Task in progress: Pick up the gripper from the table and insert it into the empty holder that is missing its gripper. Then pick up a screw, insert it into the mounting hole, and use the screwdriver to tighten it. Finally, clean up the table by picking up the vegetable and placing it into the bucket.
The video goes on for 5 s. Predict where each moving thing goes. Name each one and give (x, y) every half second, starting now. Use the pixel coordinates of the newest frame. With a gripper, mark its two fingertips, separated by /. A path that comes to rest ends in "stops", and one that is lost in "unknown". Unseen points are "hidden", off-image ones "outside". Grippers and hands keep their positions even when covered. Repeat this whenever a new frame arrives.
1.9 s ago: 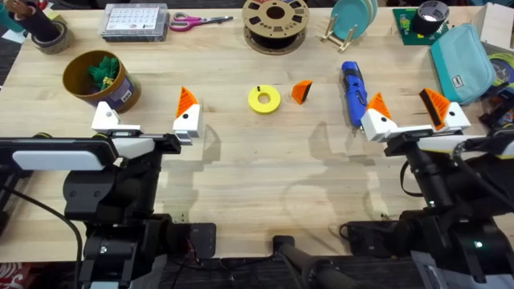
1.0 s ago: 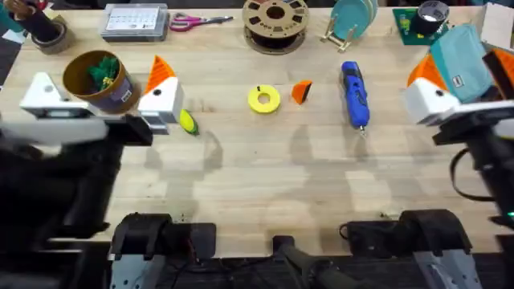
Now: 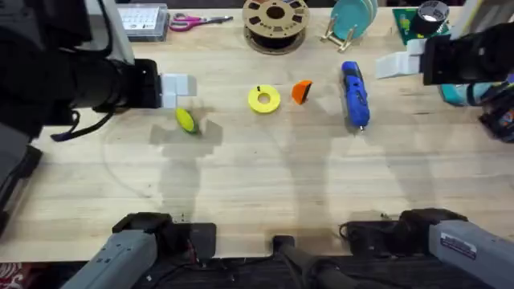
yellow-green toy corn: (187, 121) (187, 121) (187, 121) (185, 122) (176, 128) stops
left gripper: (116, 92)/(190, 91) (124, 101)/(195, 97) (141, 132)/(202, 109) (153, 133)/(197, 118) (165, 123)/(183, 123) (156, 108)/(177, 107) (131, 82)/(162, 77) (95, 89)/(172, 67) (83, 71)/(182, 60) (84, 47)/(185, 55) (81, 33)/(186, 40)

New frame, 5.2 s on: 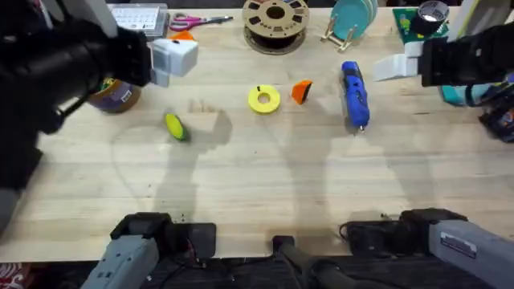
left gripper: (79, 29)/(186, 31) (105, 52)/(202, 59) (131, 75)/(217, 87) (164, 93)/(234, 108) (196, 104)/(259, 147) (199, 104)/(260, 154) (207, 110)/(264, 163) (210, 112)/(265, 168) stops
right gripper: (378, 79)/(428, 78) (378, 79)/(428, 78) (378, 79)/(428, 78) (378, 79)/(428, 78) (378, 79)/(428, 78) (378, 79)/(428, 78) (378, 79)/(428, 78) (378, 79)/(428, 78) (379, 79)/(429, 77) (381, 78)/(430, 75) (345, 67)/(391, 51)

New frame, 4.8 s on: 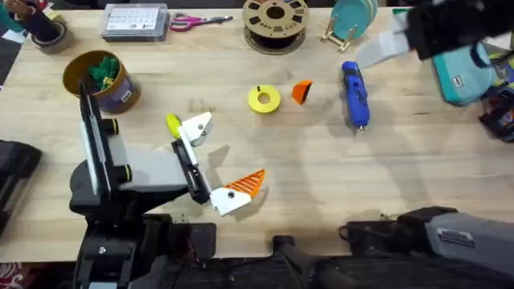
orange gripper finger piece: (301, 92) (301, 92) (301, 92) (301, 92) (301, 92) (301, 92) (306, 95) (312, 49) (284, 40) (257, 42) (246, 63)
right gripper: (360, 67)/(408, 53) (324, 68)/(366, 49) (303, 82)/(341, 61) (295, 95)/(331, 76) (291, 98)/(322, 83) (299, 94)/(307, 89) (304, 96)/(310, 92) (309, 47)/(316, 48) (283, 35)/(289, 40) (263, 37)/(267, 44) (256, 60)/(259, 65)

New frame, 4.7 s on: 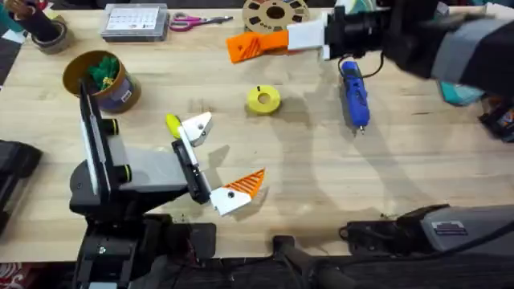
orange gripper finger piece: (247, 47) (246, 75) (246, 103) (245, 131) (239, 133) (233, 135) (229, 137) (228, 136) stops
right gripper: (256, 43)/(259, 48) (256, 71)/(259, 77) (255, 99)/(258, 105) (255, 128)/(258, 134) (248, 130)/(252, 136) (242, 132)/(246, 138) (238, 133)/(242, 140) (238, 132)/(242, 140) (237, 132)/(241, 140) stops

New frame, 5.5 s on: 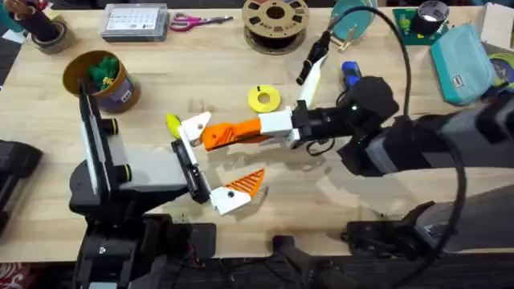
orange gripper finger piece: (221, 135) (212, 128) (211, 125) (214, 128) stops
left gripper: (210, 112)/(264, 168) (206, 110)/(263, 165) (206, 110)/(263, 164) (239, 121)/(264, 167) stops
right gripper: (230, 132)/(234, 139) (220, 122)/(226, 131) (215, 119)/(222, 130) (210, 114)/(218, 136) (226, 101)/(235, 123) (266, 63)/(274, 91) (299, 55)/(318, 69) (311, 77)/(343, 72) (303, 95)/(338, 80) (279, 97)/(313, 76) (266, 97)/(298, 77)

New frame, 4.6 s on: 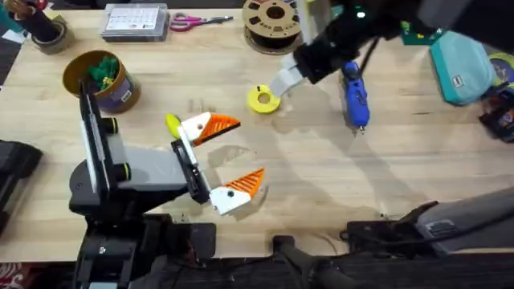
right gripper: (274, 97)/(308, 75) (264, 97)/(295, 77) (254, 96)/(282, 79) (250, 97)/(274, 81) (250, 96)/(270, 83) (252, 95)/(267, 84) (254, 93)/(264, 86) (256, 92)/(262, 88) (256, 91)/(261, 88) (257, 91)/(260, 88) (257, 84)/(260, 82)

